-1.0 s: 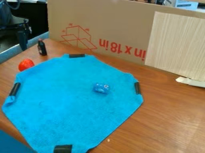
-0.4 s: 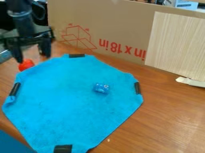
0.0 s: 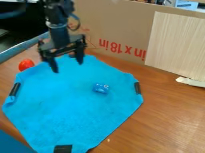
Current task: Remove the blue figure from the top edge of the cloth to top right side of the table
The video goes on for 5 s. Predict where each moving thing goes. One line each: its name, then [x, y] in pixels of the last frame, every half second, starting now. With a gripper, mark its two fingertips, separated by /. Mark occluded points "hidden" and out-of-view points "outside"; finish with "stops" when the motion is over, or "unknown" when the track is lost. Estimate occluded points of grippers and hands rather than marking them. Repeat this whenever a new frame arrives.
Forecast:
small blue toy can: [101, 88] [101, 88] [101, 88] [101, 88] [100, 90] [100, 89] [118, 83] [148, 86] [157, 87] [161, 88] [161, 88]
black robot gripper: [56, 73]/[80, 64] [88, 90]/[107, 78] [102, 93]/[119, 80] [97, 92]/[113, 80] [93, 101]/[107, 88] [99, 96]/[107, 89] [115, 90]/[125, 83] [145, 92]/[155, 86] [153, 94]/[166, 88] [155, 97]/[172, 89] [147, 85]/[166, 76]

